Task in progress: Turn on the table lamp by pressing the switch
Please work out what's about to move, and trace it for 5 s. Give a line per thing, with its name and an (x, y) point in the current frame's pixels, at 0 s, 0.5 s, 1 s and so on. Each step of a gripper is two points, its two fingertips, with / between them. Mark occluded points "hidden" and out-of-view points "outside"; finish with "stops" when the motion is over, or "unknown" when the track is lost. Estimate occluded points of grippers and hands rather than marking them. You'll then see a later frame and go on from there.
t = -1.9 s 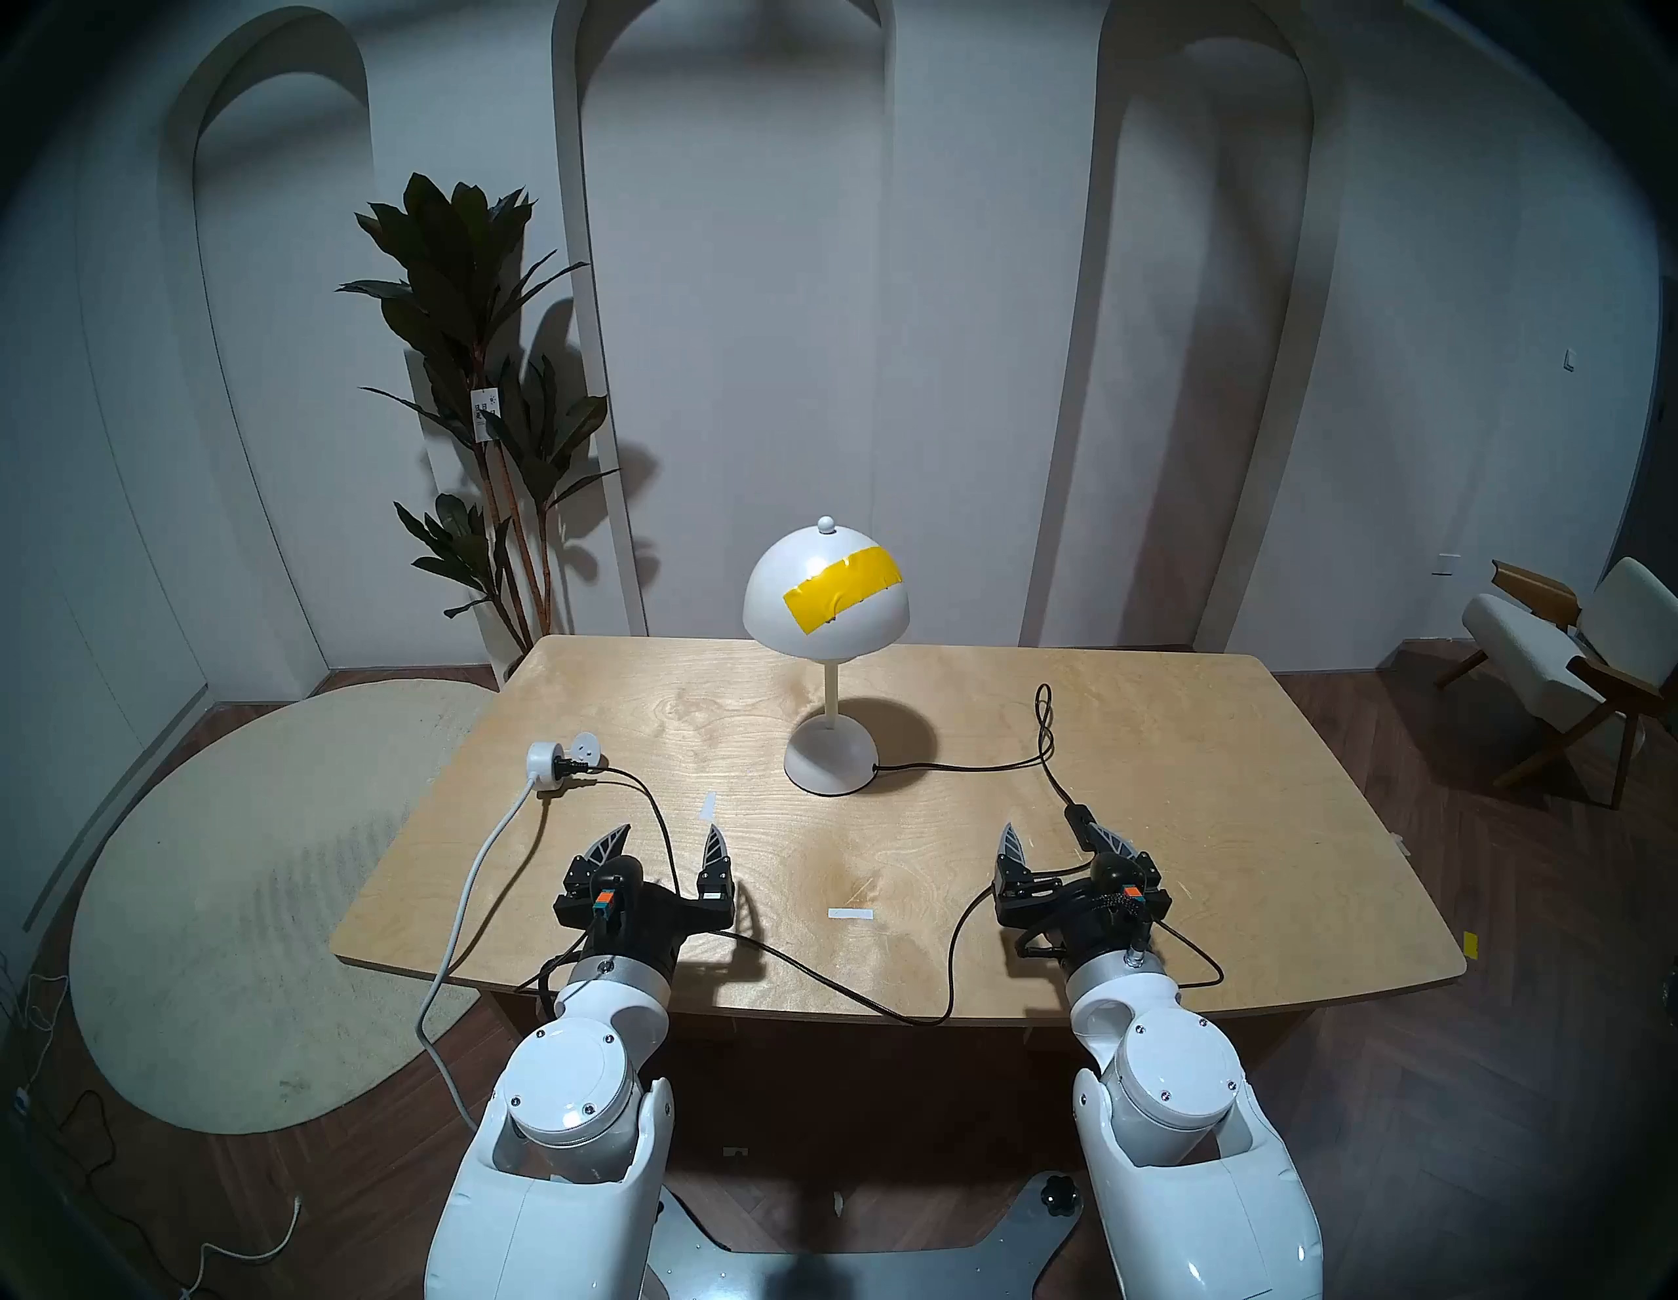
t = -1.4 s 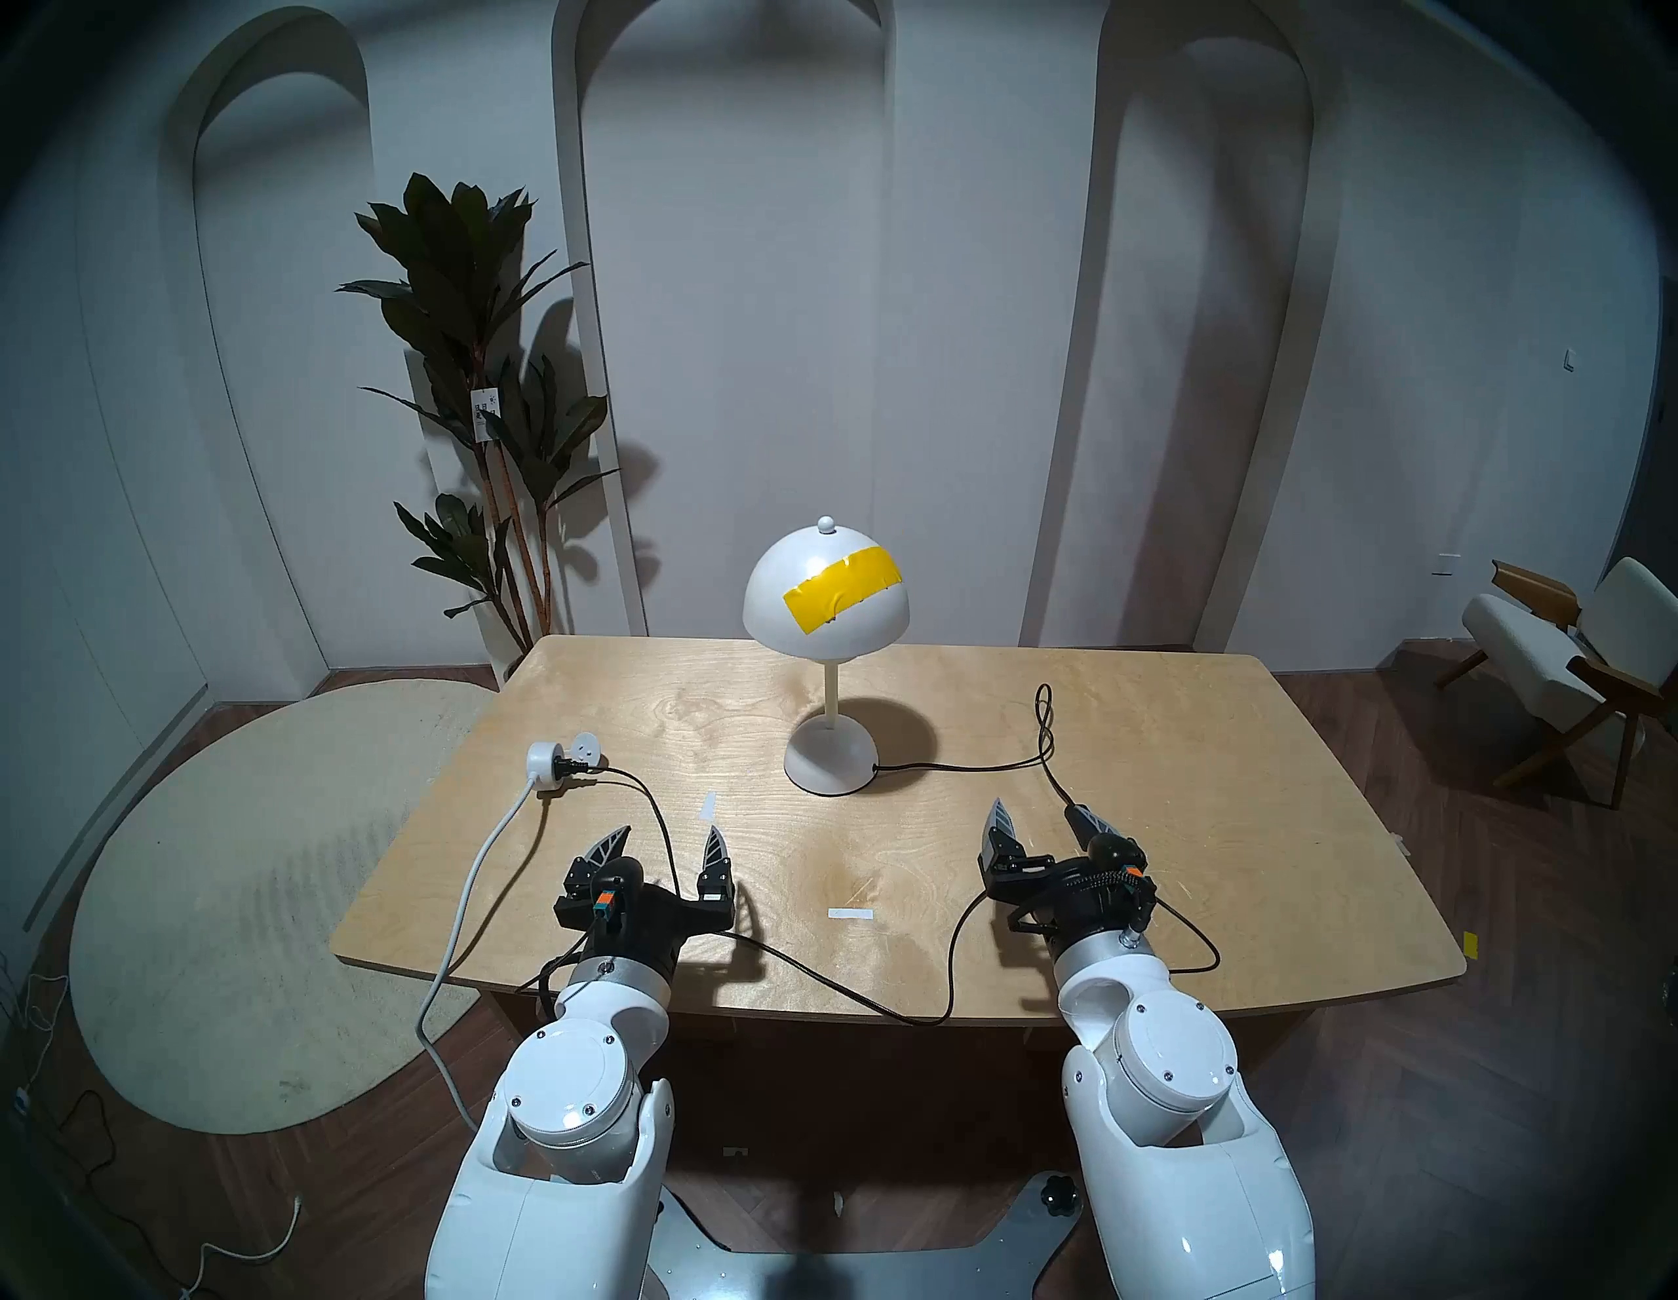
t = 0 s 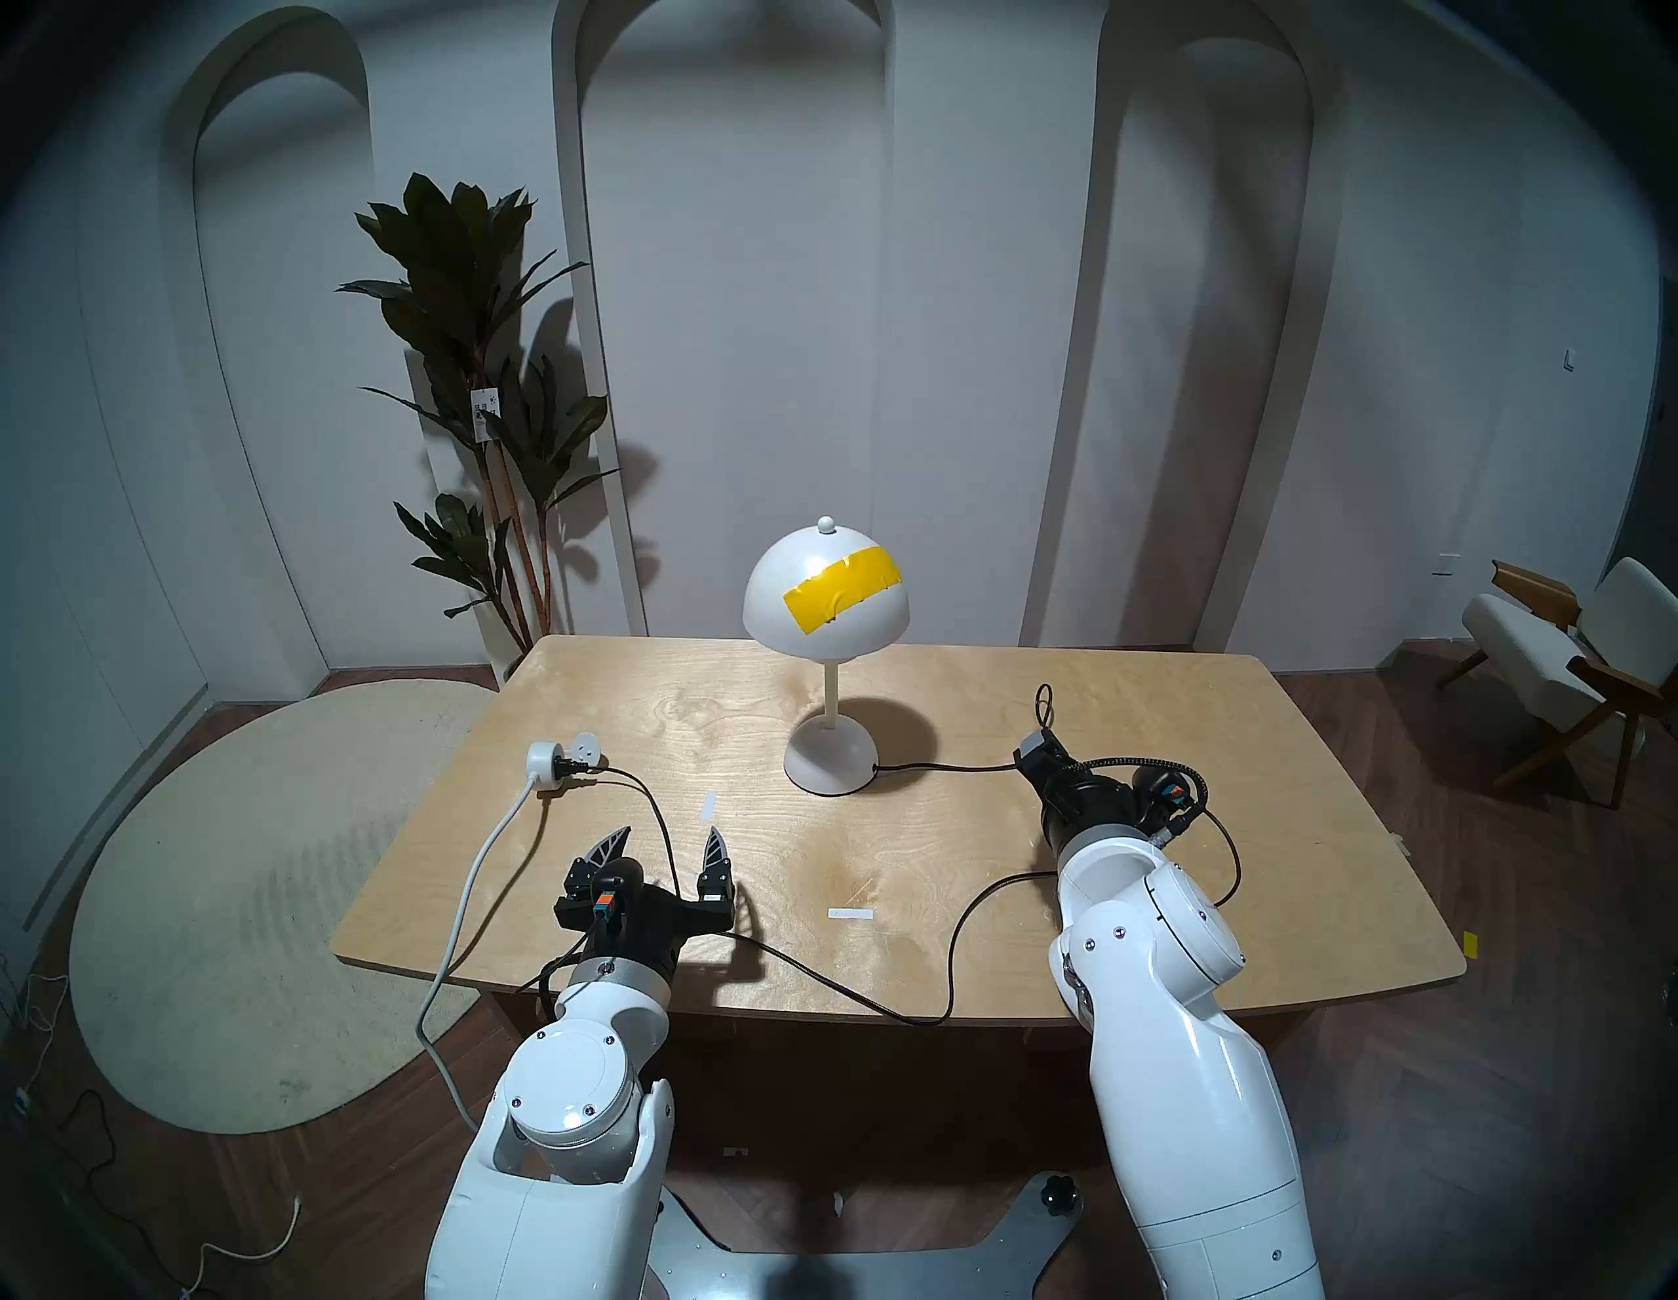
robot's right gripper: (1085, 785)/(1037, 732) (1089, 795)/(1047, 733) (1116, 792)/(1074, 728) (1115, 787)/(1085, 720) (1108, 797)/(1082, 730) (1108, 803)/(1085, 735) (1109, 806)/(1089, 737) (1099, 813)/(1079, 745) (1105, 807)/(1088, 739) (1104, 828)/(1087, 761) (1092, 801)/(1071, 734)

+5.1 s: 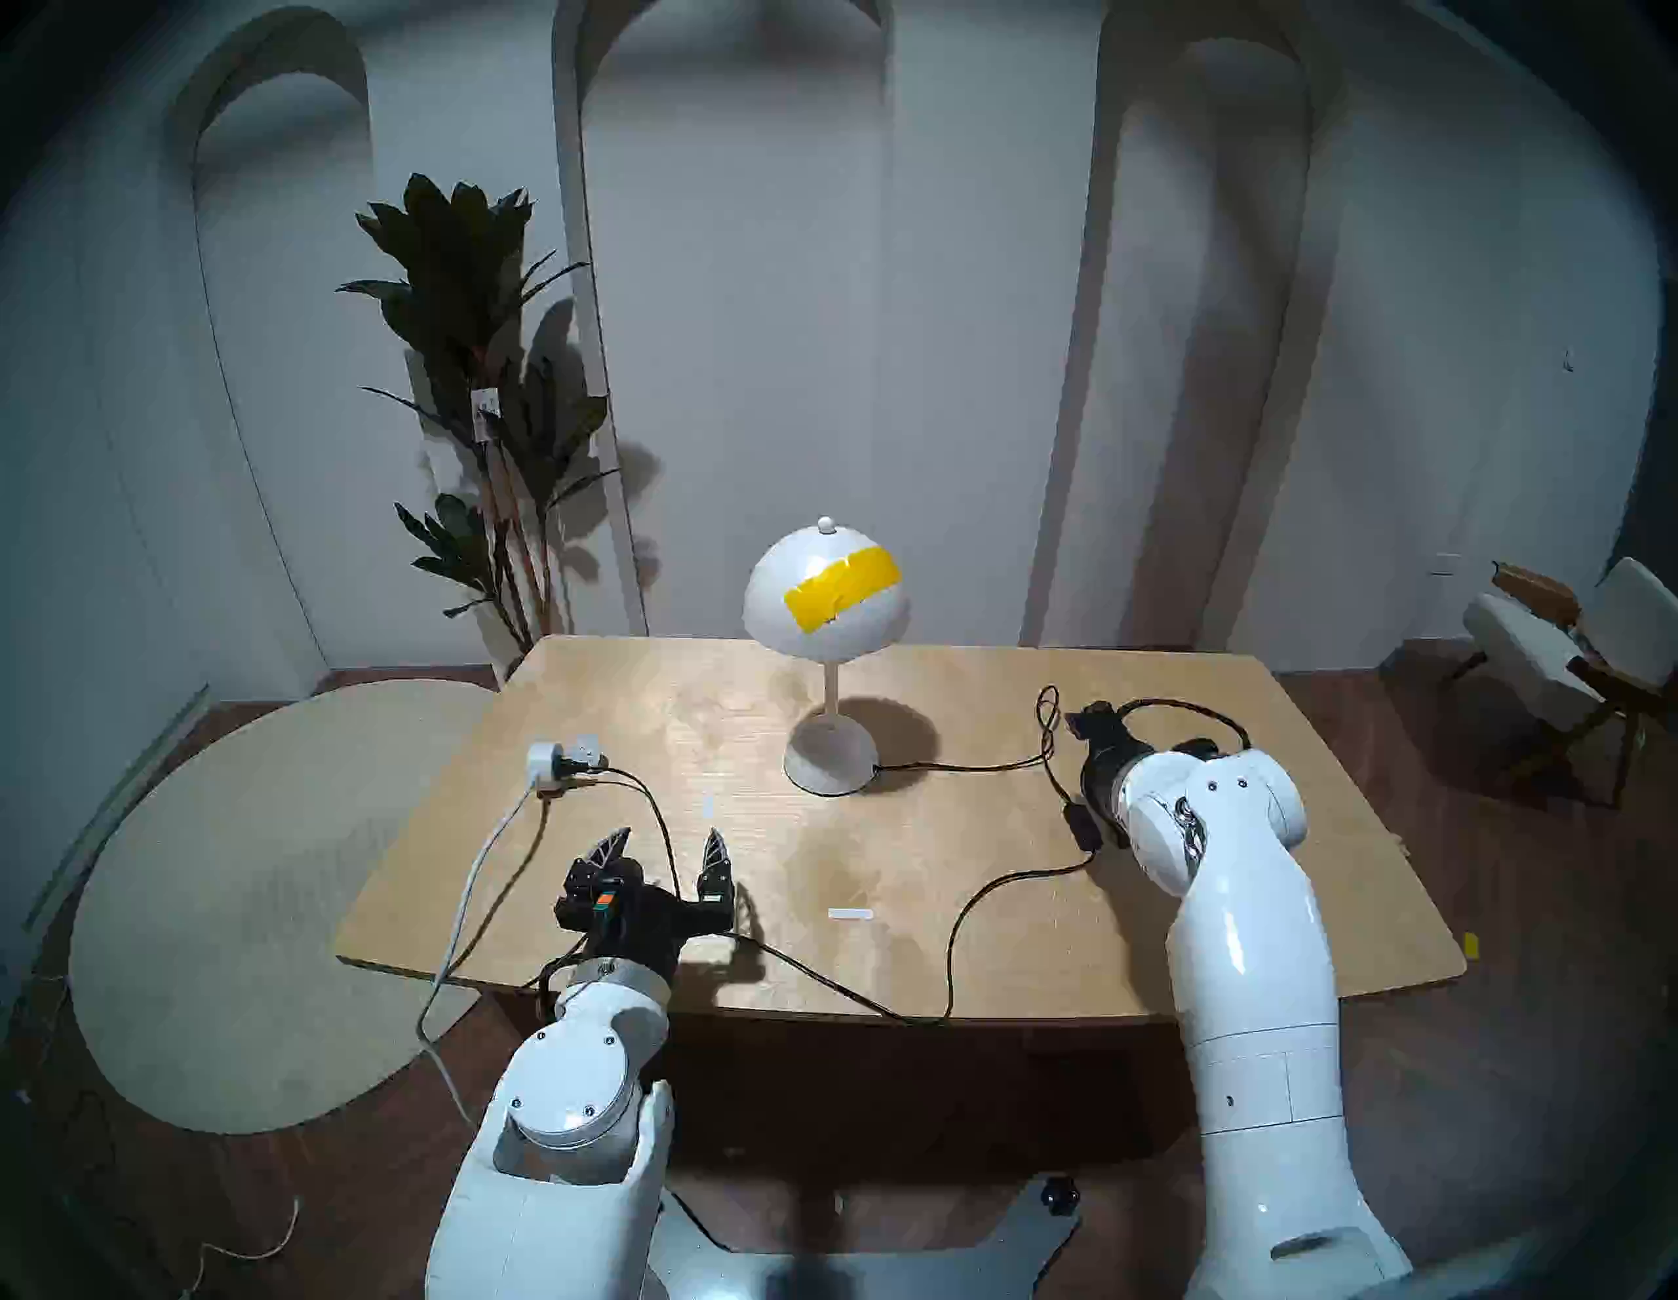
robot's right gripper: (1092, 791)/(1069, 725) (1088, 796)/(1065, 728) (1083, 792)/(1063, 724) (1080, 795)/(1061, 728) (1079, 804)/(1060, 737) (1074, 813)/(1056, 747) (1075, 805)/(1058, 739) (1058, 770)/(1032, 707) (1160, 707)/(1107, 659) (1257, 690)/(1188, 664) (1287, 652)/(1212, 645)

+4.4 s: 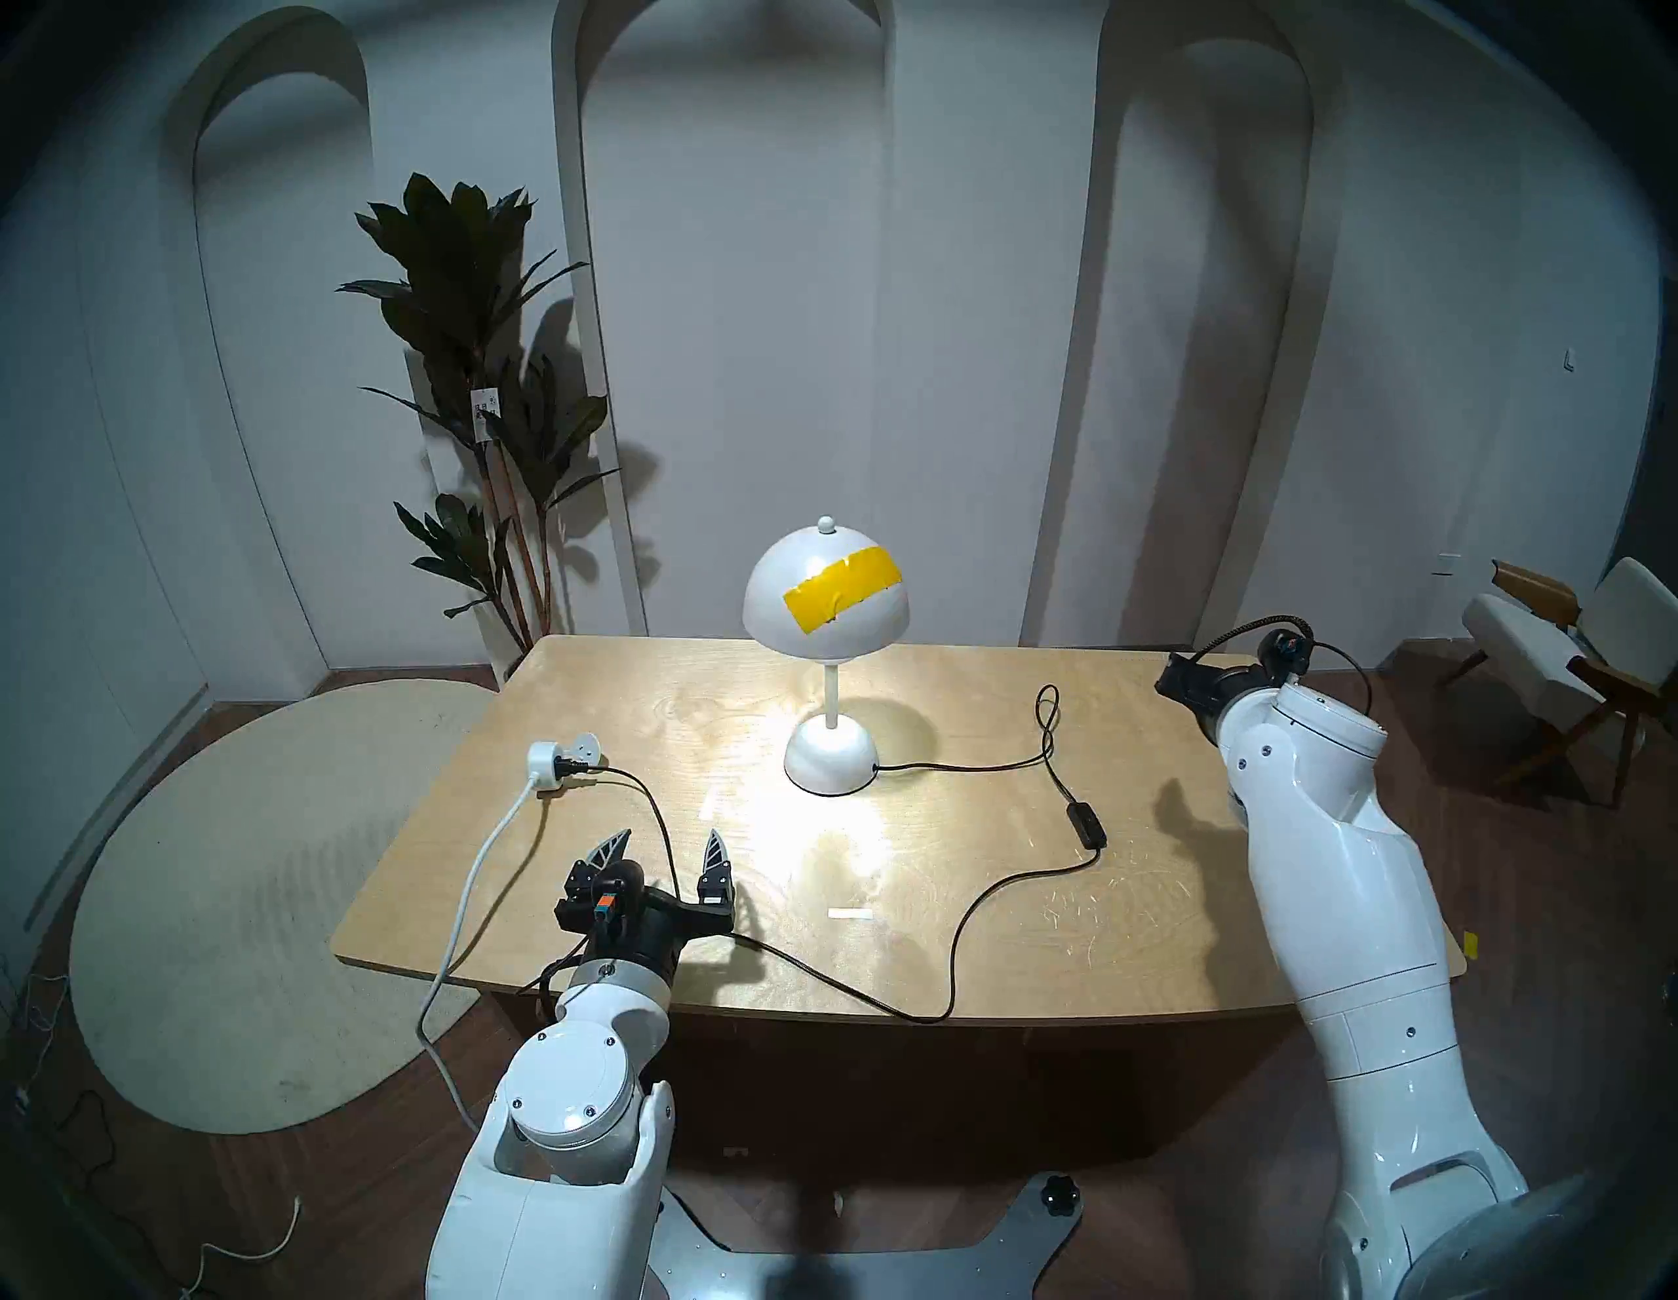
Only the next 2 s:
robot's right gripper: (1244, 697)/(1176, 666) (1286, 655)/(1211, 644) (1290, 642)/(1217, 650) (1280, 620)/(1211, 639) (1299, 607)/(1227, 625)

